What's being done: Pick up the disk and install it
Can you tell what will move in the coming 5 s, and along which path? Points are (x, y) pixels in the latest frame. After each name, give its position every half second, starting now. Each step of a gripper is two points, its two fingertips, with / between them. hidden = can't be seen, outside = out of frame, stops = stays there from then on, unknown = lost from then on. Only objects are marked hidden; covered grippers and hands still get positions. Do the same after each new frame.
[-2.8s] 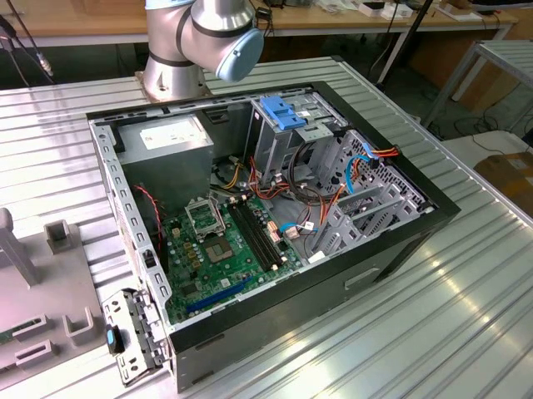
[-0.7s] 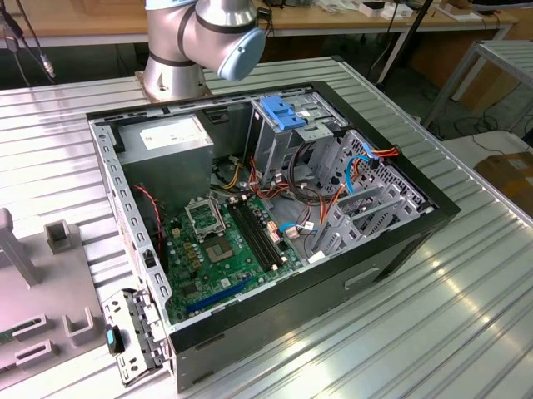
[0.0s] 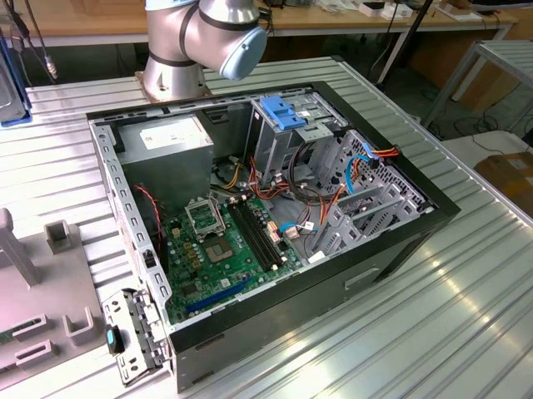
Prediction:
hard disk in blue caddy: (7, 76) (14, 60) (26, 51) (44, 48) (65, 46) (93, 45) (119, 43) (144, 42) (169, 41) (194, 40) (217, 39)
gripper: outside outside outside outside outside/(11, 4) outside/(54, 4) outside/(89, 4) outside/(116, 4) outside/(141, 4) outside/(167, 4) outside/(200, 4)

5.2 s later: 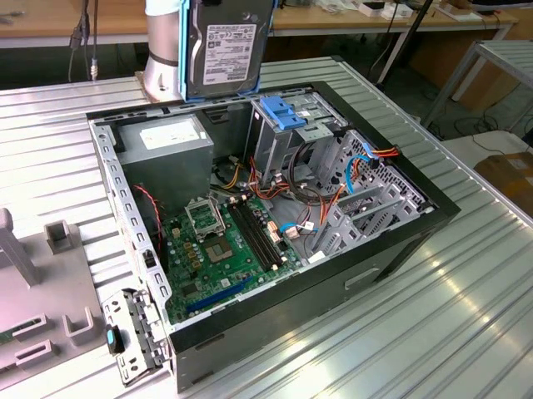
hard disk in blue caddy: (226, 39) (236, 38) (241, 37) (241, 37) (247, 42) (254, 49) (263, 54) (272, 60) (284, 68) (298, 77) (311, 86)
gripper: outside/(211, 4) outside/(228, 4) outside/(228, 4) outside/(228, 4) outside/(229, 5) (231, 7)/(243, 18) (239, 13)/(251, 25) (250, 20)/(263, 32) (260, 25)/(273, 37) (272, 31)/(285, 44) (293, 48)/(308, 63)

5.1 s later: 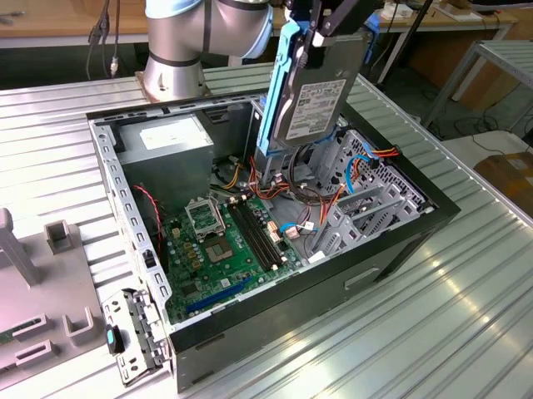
hard disk in blue caddy: (314, 87) (334, 98) (348, 107) (356, 116) (370, 124) (382, 131) (390, 140) (399, 148) (398, 150) (397, 152) (395, 154)
gripper: (296, 51)/(311, 66) (324, 66)/(339, 80) (333, 73)/(348, 88) (339, 81)/(355, 96) (354, 94)/(370, 109) (373, 99)/(390, 114) (386, 112)/(403, 127) (394, 118)/(410, 132) (392, 125)/(408, 139) stops

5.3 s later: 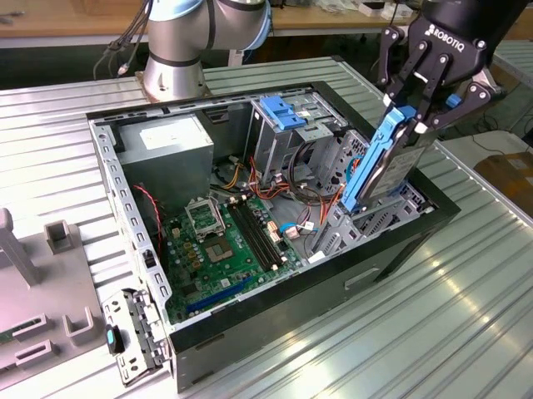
hard disk in blue caddy: (395, 155) (393, 156) (392, 158) (390, 160) (389, 162) (386, 166) (383, 170) (380, 175) (377, 179) (373, 185) (367, 192)
gripper: (389, 126)/(405, 141) (387, 129)/(403, 143) (386, 132)/(401, 146) (385, 133)/(401, 147) (384, 134)/(400, 148) (383, 136)/(398, 151) (379, 143)/(394, 157) (376, 148)/(390, 162) (372, 154)/(387, 168) (369, 160)/(383, 174) (364, 167)/(378, 181)

